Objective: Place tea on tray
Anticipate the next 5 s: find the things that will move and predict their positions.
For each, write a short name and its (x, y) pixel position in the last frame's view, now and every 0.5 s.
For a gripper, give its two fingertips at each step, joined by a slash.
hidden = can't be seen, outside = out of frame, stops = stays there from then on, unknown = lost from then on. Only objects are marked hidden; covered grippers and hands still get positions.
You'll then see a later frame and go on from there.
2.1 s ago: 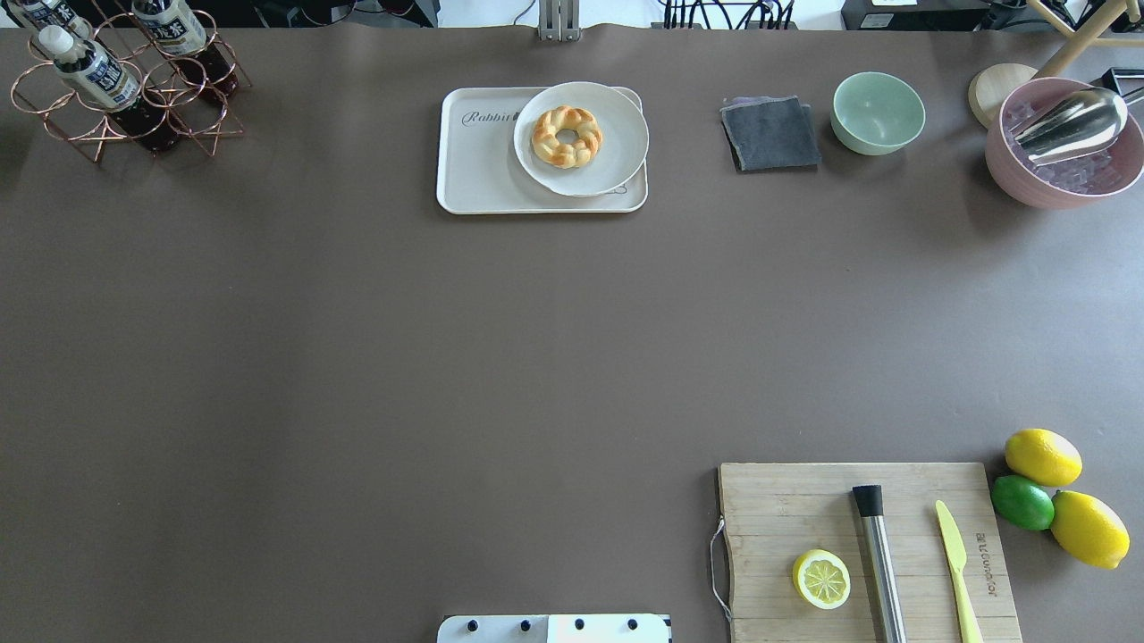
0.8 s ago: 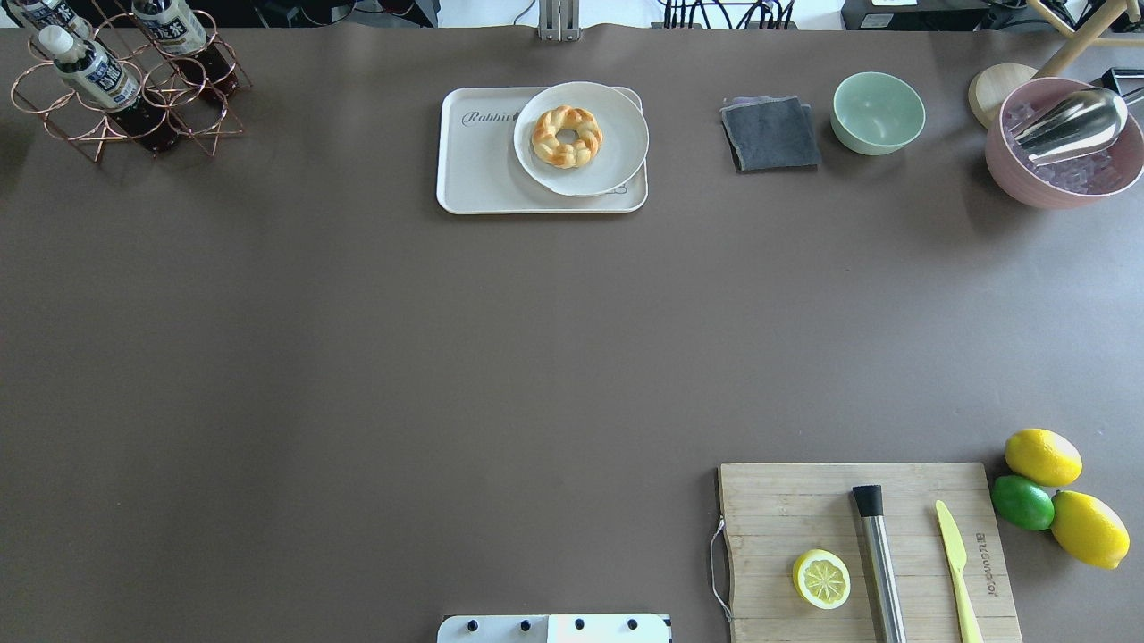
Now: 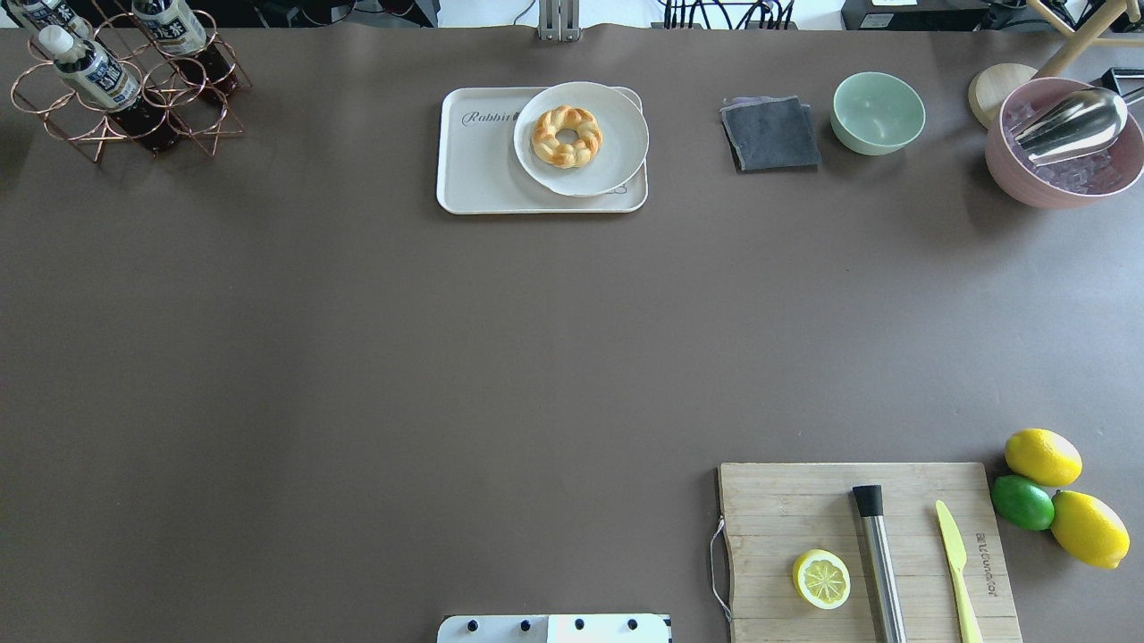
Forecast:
left gripper: outside outside outside outside outside outside outside (30, 41)/(43, 25) (54, 51)/(66, 34) (69, 53)/(80, 35) (59, 42)/(71, 23)

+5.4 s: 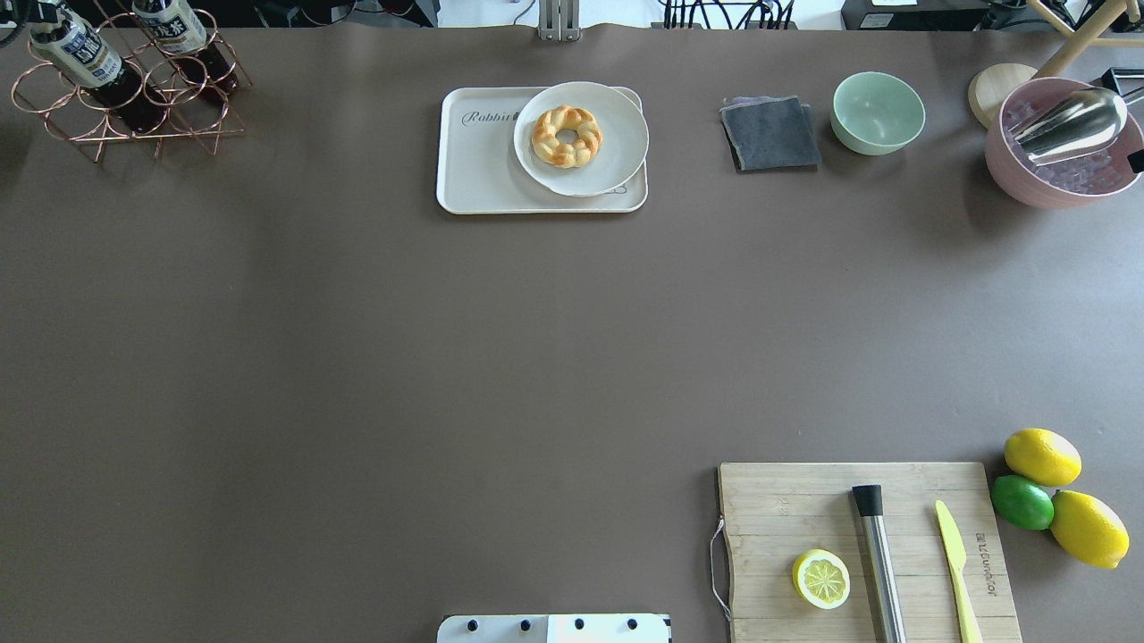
tea bottle with white cap: (97, 70) (97, 44) (97, 19) (279, 102) (466, 213) (543, 320) (547, 341) stops
left gripper: (52, 32)/(64, 12) outside outside outside (447, 195)/(462, 164) (545, 339)/(560, 305) (553, 371)/(567, 337) (554, 380)/(572, 341) (579, 359)/(595, 315) (656, 294)/(655, 262) (733, 229)/(716, 209)

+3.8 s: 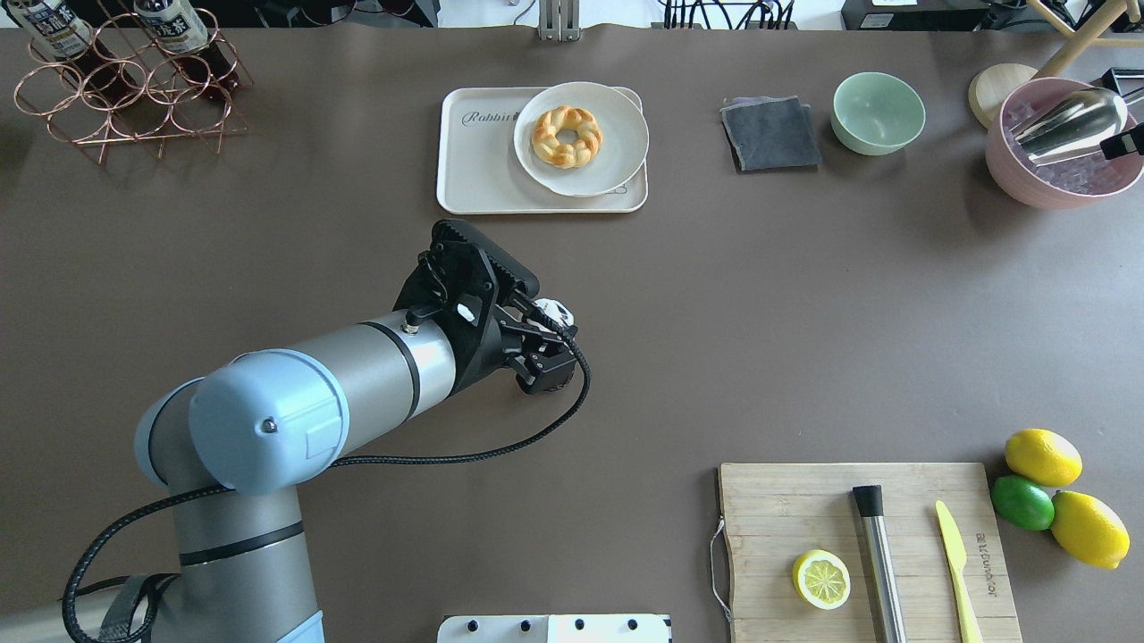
tea bottle with white cap: (547, 345) (547, 345) (547, 345) (547, 345) (547, 345) (547, 345) (547, 345) (547, 345) (525, 292) (499, 231) (479, 176)
left gripper: (554, 380)/(576, 332) (631, 315)/(636, 279) (708, 250)/(696, 227) (758, 200)/(732, 186) (596, 306)/(574, 277) (531, 378)/(517, 340) (528, 384)/(515, 343) (530, 375)/(519, 337) (504, 313)/(494, 280) (472, 242)/(462, 214) (445, 178)/(436, 155)

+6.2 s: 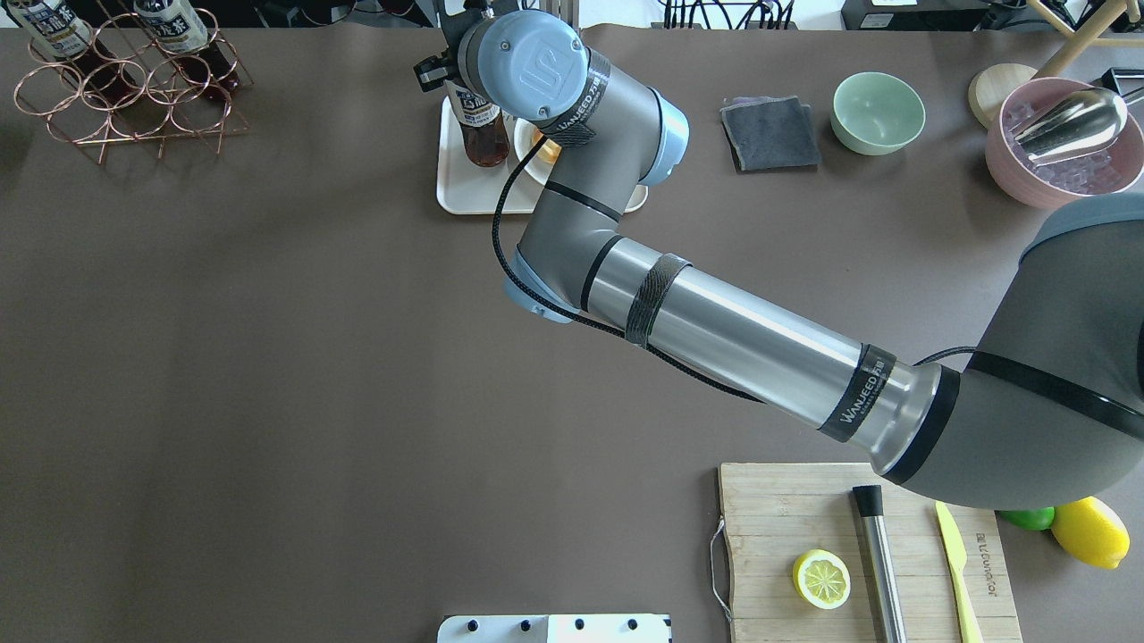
left gripper: (424, 86)/(417, 70) (421, 87)/(413, 70) (418, 88)/(409, 70) outside outside (892, 100)/(883, 71) outside outside outside outside outside

